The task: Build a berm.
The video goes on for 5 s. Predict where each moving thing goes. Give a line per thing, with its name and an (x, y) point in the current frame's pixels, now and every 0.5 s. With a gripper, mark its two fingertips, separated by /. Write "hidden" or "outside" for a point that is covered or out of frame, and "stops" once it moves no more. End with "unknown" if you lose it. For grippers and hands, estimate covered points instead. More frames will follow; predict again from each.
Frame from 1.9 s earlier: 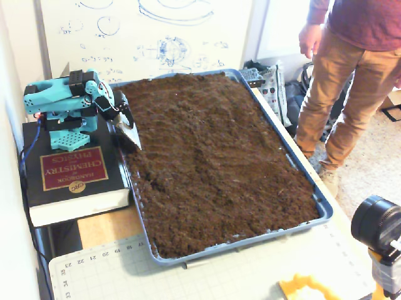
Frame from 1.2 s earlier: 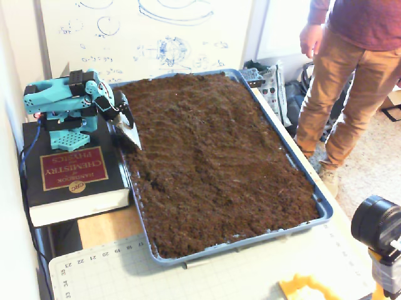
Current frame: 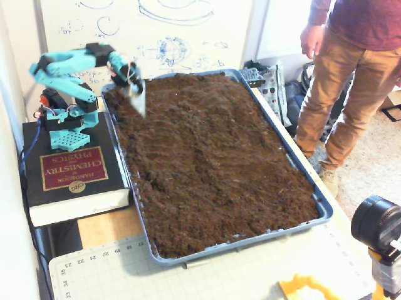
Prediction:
gripper with scoop blade: (143, 116)/(142, 94) (143, 101)/(142, 78) (139, 105)/(137, 82) (134, 115)/(133, 92) (132, 123)/(129, 101) (127, 120)/(123, 101) (122, 119)/(121, 101) (124, 118)/(125, 99) (128, 118)/(130, 99) (131, 118)/(135, 99) (142, 114)/(145, 95)

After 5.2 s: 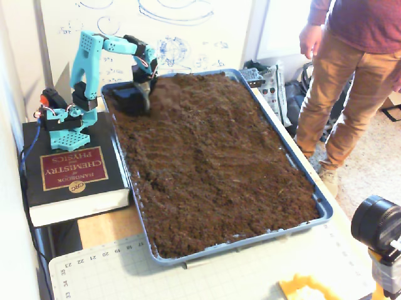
gripper with scoop blade: (148, 112)/(151, 93) (161, 107)/(162, 87) (167, 101)/(165, 81) (154, 110)/(151, 88) (134, 129)/(133, 106) (132, 136)/(131, 113) (132, 137)/(131, 116) (135, 136)/(136, 116) (139, 136)/(141, 116) (143, 135)/(146, 116) (152, 130)/(153, 112)

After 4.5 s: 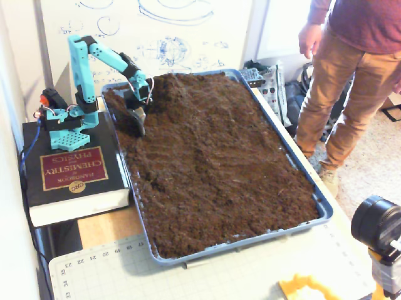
gripper with scoop blade: (143, 135)/(146, 116) (152, 130)/(153, 112) (160, 125)/(161, 107) (169, 119)/(168, 103) (172, 116)/(167, 96) (168, 114)/(160, 91) (145, 137)/(138, 112) (133, 151)/(130, 126) (134, 151)/(130, 127) (137, 152)/(135, 130) (139, 154)/(142, 131)

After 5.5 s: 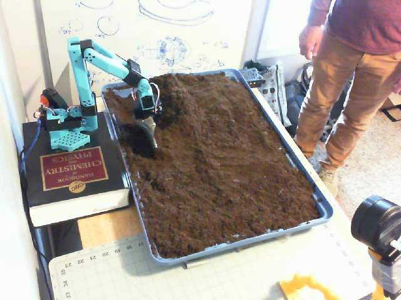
gripper with scoop blade: (156, 149)/(155, 126) (156, 153)/(159, 129) (158, 154)/(163, 130) (161, 153)/(165, 129) (167, 148)/(169, 125) (178, 145)/(176, 121) (184, 143)/(180, 118) (186, 134)/(180, 110) (159, 125)/(156, 97) (147, 143)/(143, 112) (142, 161)/(140, 133)

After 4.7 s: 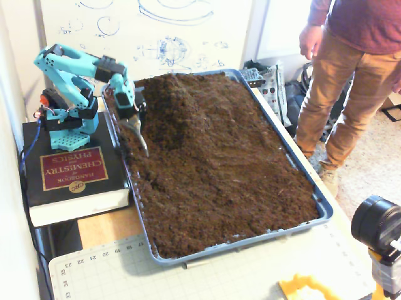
gripper with scoop blade: (148, 156)/(143, 125) (138, 165)/(138, 138) (145, 169)/(146, 142) (152, 171)/(154, 145) (175, 161)/(172, 137) (185, 160)/(181, 135) (191, 157)/(187, 130) (181, 142)/(177, 113) (185, 117)/(179, 90) (209, 98)/(202, 75) (218, 107)/(210, 87)

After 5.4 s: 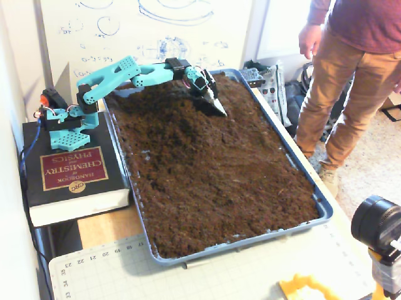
gripper with scoop blade: (226, 115)/(217, 97) (222, 116)/(214, 98) (211, 118)/(204, 100) (208, 114)/(202, 95) (219, 104)/(210, 84) (218, 110)/(210, 91) (217, 112)/(209, 94) (209, 114)/(202, 96) (201, 114)/(196, 96) (197, 107)/(192, 89) (195, 97)/(190, 79)

